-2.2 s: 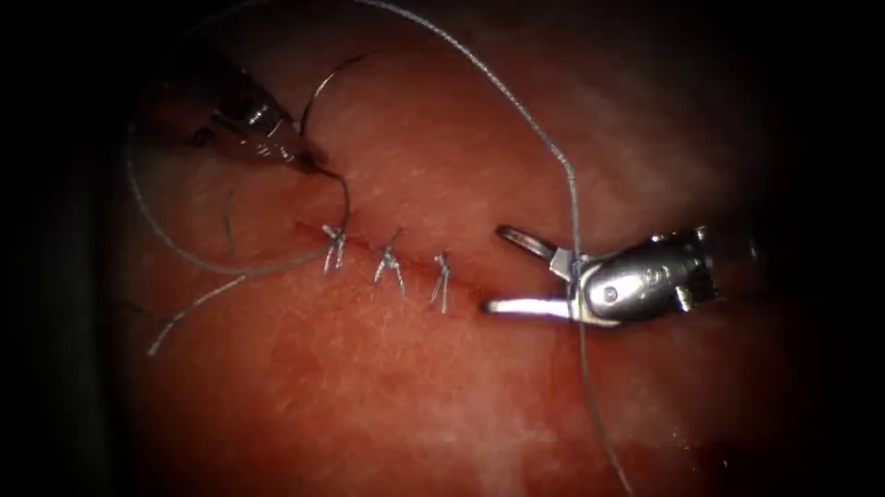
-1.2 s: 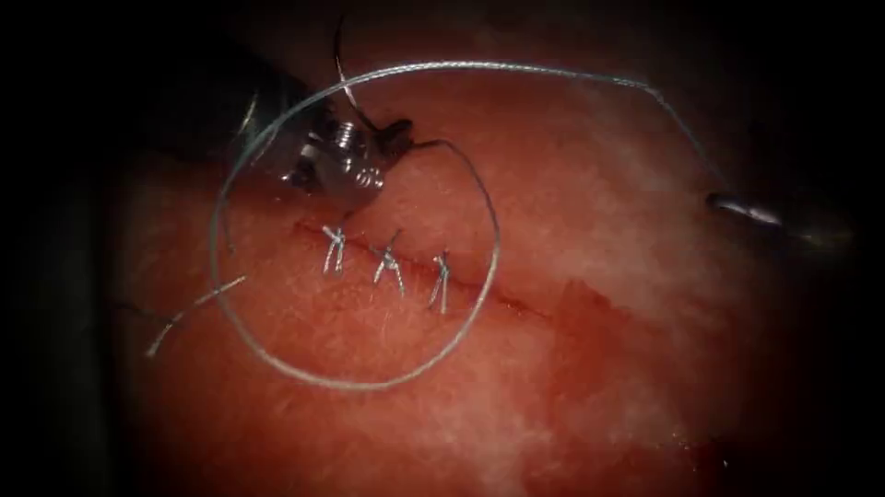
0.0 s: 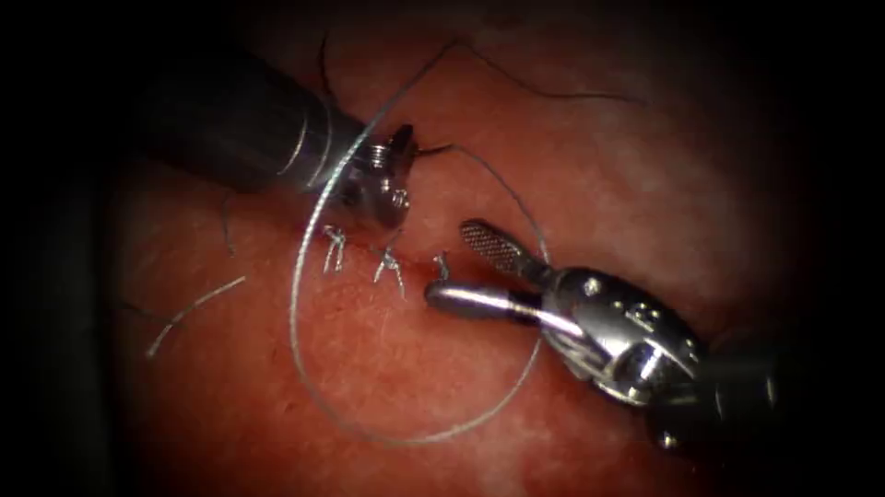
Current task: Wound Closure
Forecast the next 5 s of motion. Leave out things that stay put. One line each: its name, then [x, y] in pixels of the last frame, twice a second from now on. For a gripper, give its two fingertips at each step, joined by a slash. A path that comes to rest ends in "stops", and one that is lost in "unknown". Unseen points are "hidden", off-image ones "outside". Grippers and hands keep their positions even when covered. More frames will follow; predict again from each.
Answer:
curved suture needle: [357, 121] [388, 141] [419, 161] [436, 170] [435, 182] [459, 186] [462, 222] [437, 242] [415, 240] [403, 237] [409, 235]
pale blue suture thread: [422, 239] [462, 246] [502, 253] [498, 235] [502, 233] [486, 304] [553, 299] [583, 273] [559, 279] [547, 291] [549, 318]
left gripper: [408, 126]/[416, 142] [442, 146]/[451, 162] [476, 166]/[487, 182] [496, 178]/[507, 196] [507, 188]/[517, 206] [491, 184]/[507, 252] [462, 170]/[472, 274] [438, 163]/[434, 284] [422, 181]/[415, 293] [409, 216]/[406, 289] [406, 256]/[400, 269]
right gripper: [463, 225]/[426, 293] [493, 210]/[455, 270] [523, 194]/[485, 248] [530, 193]/[504, 225] [529, 198]/[516, 215] [551, 193]/[540, 210] [545, 224]/[540, 244] [514, 250]/[516, 272] [487, 258]/[492, 280] [468, 266]/[474, 289] [470, 265]/[479, 315]

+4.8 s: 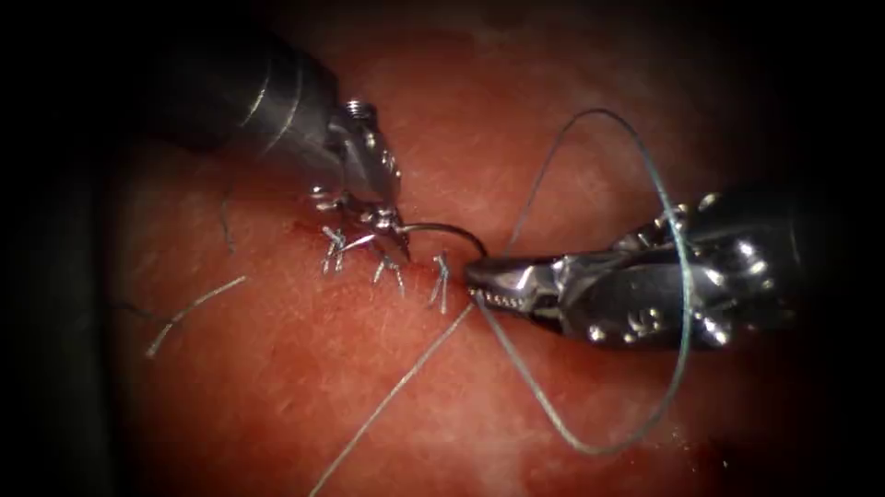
curved suture needle: [407, 231] [412, 242] [418, 255] [425, 239] [459, 246] [490, 263] [510, 277] [517, 265] [532, 251] [537, 245] [528, 246]
pale blue suture thread: [543, 306] [557, 334] [581, 338] [580, 309] [584, 315] [594, 330] [615, 341] [626, 348] [629, 347] [600, 339] [583, 342]
left gripper: [409, 253]/[404, 266] [401, 261]/[396, 273] [416, 283]/[411, 293] [448, 254]/[446, 266] [492, 260]/[492, 272] [523, 276]/[524, 290] [545, 291]/[545, 305] [543, 289]/[543, 302] [472, 173]/[519, 295] [408, 260]/[426, 334] [426, 299]/[440, 360]
right gripper: [467, 269]/[474, 293] [474, 258]/[487, 349] [510, 222]/[513, 319] [526, 192]/[508, 284] [542, 165]/[507, 258] [542, 155]/[500, 248] [536, 156]/[494, 247] [520, 210]/[510, 237] [542, 193]/[532, 218] [540, 192]/[532, 216] [528, 194]/[522, 216]

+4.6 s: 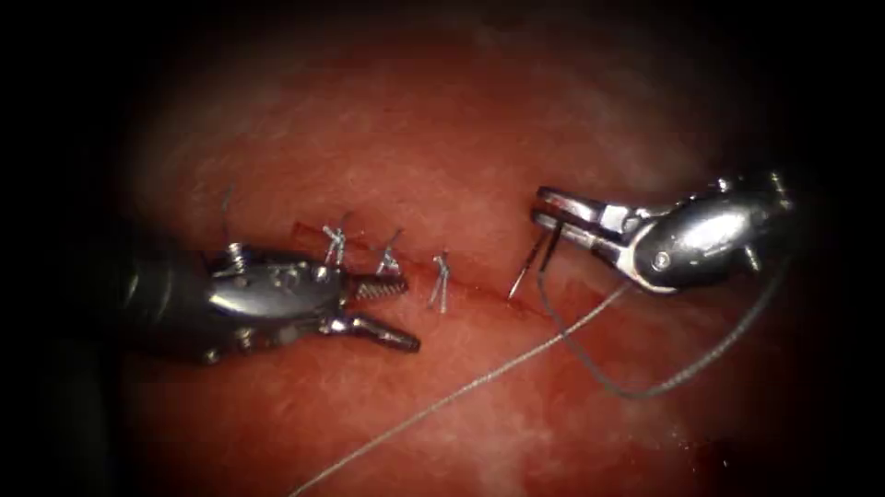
curved suture needle: [538, 244] [525, 246] [513, 248] [501, 250] [495, 259] [490, 268] [484, 277] [467, 311] [456, 334] [469, 322] [481, 306]
pale blue suture thread: [596, 338] [580, 343] [565, 348] [549, 353] [543, 356] [538, 359] [532, 362] [534, 361] [541, 354] [551, 362] [552, 360]
left gripper: [407, 284]/[419, 347] [431, 302]/[445, 363] [455, 320]/[472, 380] [480, 338]/[498, 396] [478, 336]/[496, 398] [476, 334]/[495, 399] [474, 331]/[494, 400] [447, 328]/[465, 399] [435, 332]/[454, 403] [452, 333]/[469, 404] [458, 330]/[476, 398]
right gripper: [539, 192]/[532, 215] [525, 194]/[519, 216] [512, 196]/[506, 217] [498, 199]/[492, 218] [492, 206]/[487, 225] [487, 214]/[481, 233] [481, 221]/[476, 240] [462, 259]/[457, 275] [451, 284]/[446, 300] [463, 277]/[459, 293] [474, 259]/[469, 276]

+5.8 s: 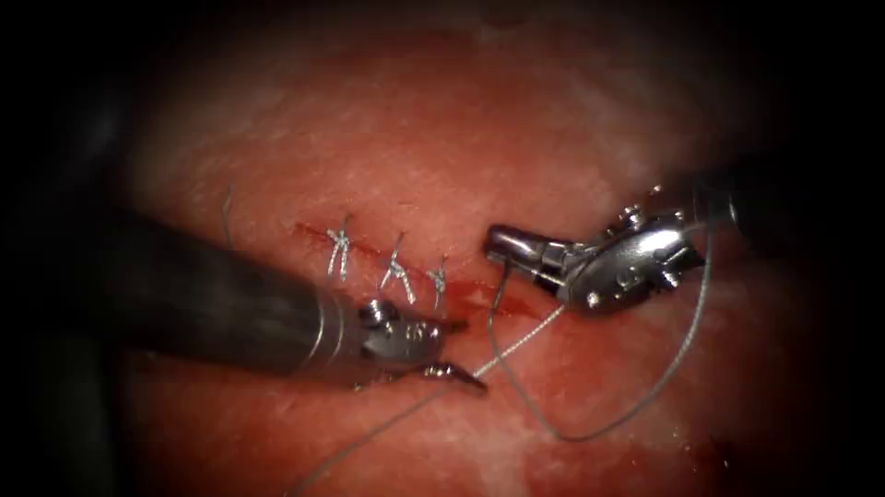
curved suture needle: [501, 280] [505, 280] [508, 272] [527, 238] [529, 225] [513, 227] [498, 238] [474, 293] [468, 306] [473, 294] [476, 286]
pale blue suture thread: [553, 356] [553, 359] [554, 352] [570, 322] [577, 309] [579, 291] [572, 284] [579, 265] [575, 266] [582, 271] [586, 272]
left gripper: [467, 324]/[487, 389] [469, 326]/[488, 391] [469, 328]/[487, 394] [469, 330]/[489, 396] [470, 330]/[489, 398] [466, 332]/[484, 401] [446, 334]/[461, 403] [433, 338]/[444, 409] [441, 344]/[432, 403] [445, 318]/[432, 360] [453, 308]/[437, 348]
right gripper: [491, 231]/[485, 250] [495, 228]/[489, 247] [500, 222]/[493, 242] [524, 200]/[517, 221] [530, 190]/[523, 207] [514, 189]/[508, 205] [491, 203]/[486, 219] [467, 254]/[462, 269] [481, 259]/[467, 296] [522, 240]/[513, 283] [540, 234]/[534, 276]

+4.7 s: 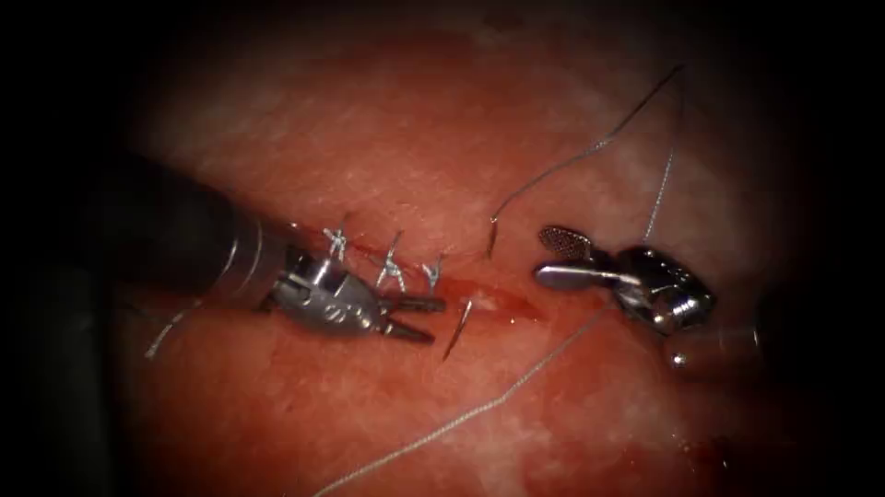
curved suture needle: [476, 287] [476, 286] [476, 286] [479, 284] [484, 289] [478, 291] [476, 310] [474, 330] [473, 332] [473, 268] [493, 237]
pale blue suture thread: [586, 272] [586, 272] [586, 272] [586, 270] [584, 272] [583, 275] [568, 288] [552, 301] [538, 317] [532, 343] [525, 342]
left gripper: [445, 305]/[433, 340] [458, 311]/[440, 353] [472, 319]/[449, 359] [469, 317]/[463, 333] [484, 313]/[473, 338] [493, 297]/[457, 366] [493, 338]/[468, 390] [492, 379]/[479, 413] [492, 399]/[490, 420] [499, 336]/[500, 360] [524, 308]/[526, 333]
right gripper: [541, 232]/[535, 275] [539, 235]/[534, 277] [535, 229]/[527, 272] [529, 232]/[521, 275] [529, 233]/[520, 276] [529, 232]/[520, 276] [527, 233]/[518, 277] [525, 234]/[517, 277] [524, 239]/[518, 283] [531, 262]/[529, 312] [523, 287]/[531, 337]

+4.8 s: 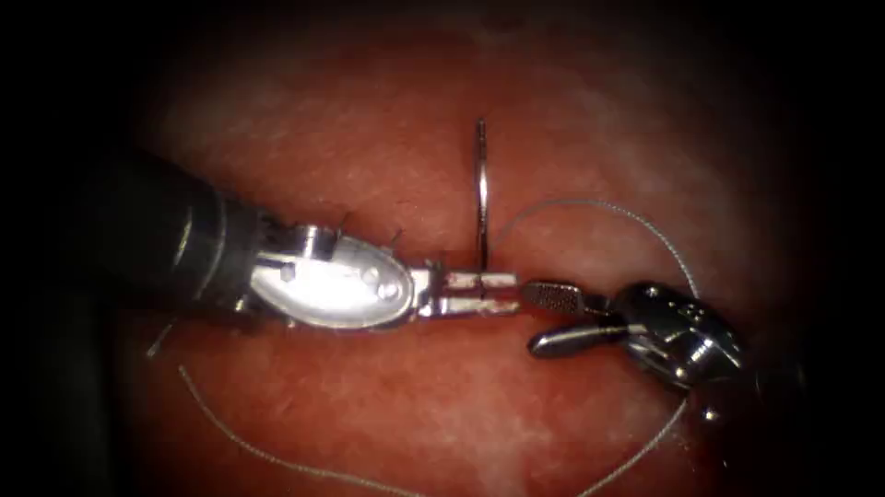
curved suture needle: [483, 211] [509, 276] [517, 302] [519, 306] [522, 312] [543, 310] [548, 304] [546, 300] [539, 300] [531, 288] [519, 273]
pale blue suture thread: [528, 338] [520, 347] [517, 351] [518, 352] [519, 352] [526, 354] [529, 355] [529, 355] [527, 358] stops
left gripper: [516, 280]/[519, 306] [537, 349]/[536, 373] [543, 375]/[542, 398] [547, 378]/[546, 401] [547, 383]/[545, 405] [521, 330]/[528, 449] [500, 321]/[505, 396] [484, 319]/[484, 330] [476, 294]/[473, 304] [471, 297]/[468, 307] [470, 303]/[465, 314]
right gripper: [521, 291]/[530, 347] [526, 281]/[533, 323] [526, 265]/[528, 297] [508, 258]/[510, 286] [494, 267]/[491, 282] [518, 256]/[514, 269] [528, 244]/[524, 259] [530, 235]/[525, 251] [526, 233]/[520, 248] [523, 219]/[516, 234] [516, 203]/[506, 220]

